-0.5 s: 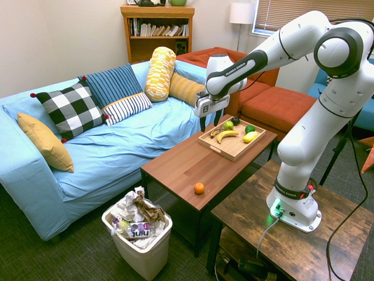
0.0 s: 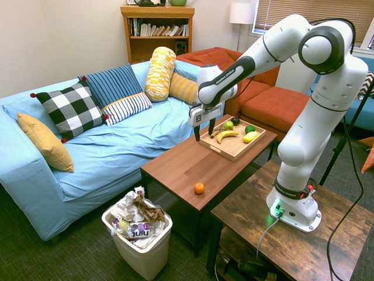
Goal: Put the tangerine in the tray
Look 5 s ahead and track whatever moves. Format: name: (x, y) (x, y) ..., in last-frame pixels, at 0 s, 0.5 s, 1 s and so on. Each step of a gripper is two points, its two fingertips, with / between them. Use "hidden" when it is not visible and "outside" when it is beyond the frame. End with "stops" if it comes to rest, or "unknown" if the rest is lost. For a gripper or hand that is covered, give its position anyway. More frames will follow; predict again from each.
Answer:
orange tangerine: (199, 188) (199, 188) (199, 188) (199, 188) (199, 188) (199, 188) (197, 180) (195, 168) (206, 152) (221, 136) (228, 138)
robot gripper: (198, 141)/(210, 135) (195, 160)/(207, 153) (191, 178)/(203, 171) (191, 187)/(203, 180) (192, 189)/(204, 182) (194, 191)/(205, 185) (193, 183)/(203, 178) (191, 171)/(199, 167) (203, 155)/(210, 152) (218, 139)/(224, 138) (225, 139)/(231, 139)

